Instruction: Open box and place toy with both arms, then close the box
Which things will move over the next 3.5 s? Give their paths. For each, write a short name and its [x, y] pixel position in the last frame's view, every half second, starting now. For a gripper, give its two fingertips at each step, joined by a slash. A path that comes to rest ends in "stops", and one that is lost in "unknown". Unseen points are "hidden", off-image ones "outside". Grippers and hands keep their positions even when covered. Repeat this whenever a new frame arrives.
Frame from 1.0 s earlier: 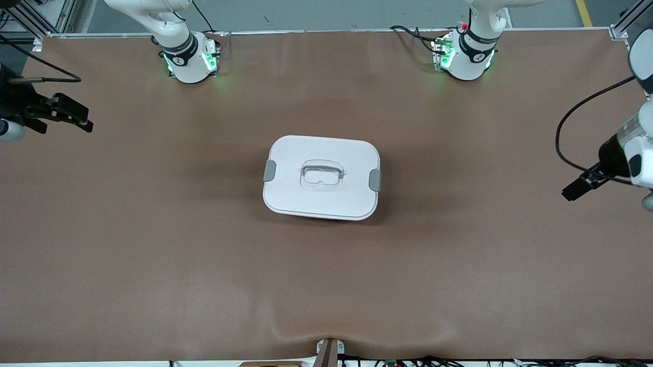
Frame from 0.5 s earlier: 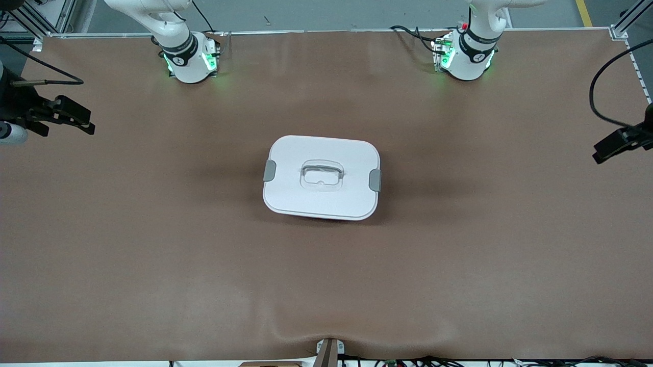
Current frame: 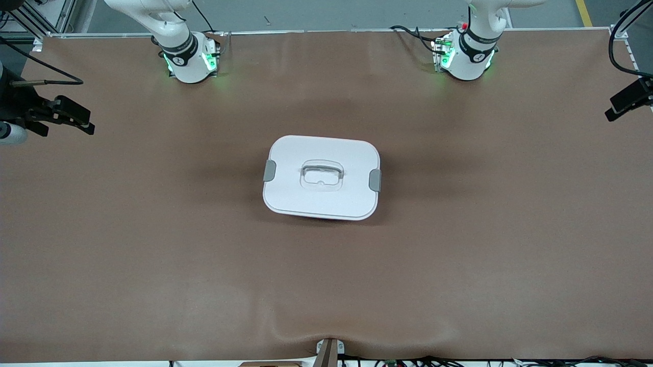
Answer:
robot's left gripper: [609, 118]/outside [606, 113]/[652, 109] [603, 114]/[650, 110] [593, 115]/[640, 112] [584, 116]/[630, 112] [579, 116]/[623, 114] [580, 116]/[624, 114] [577, 121]/[620, 118]

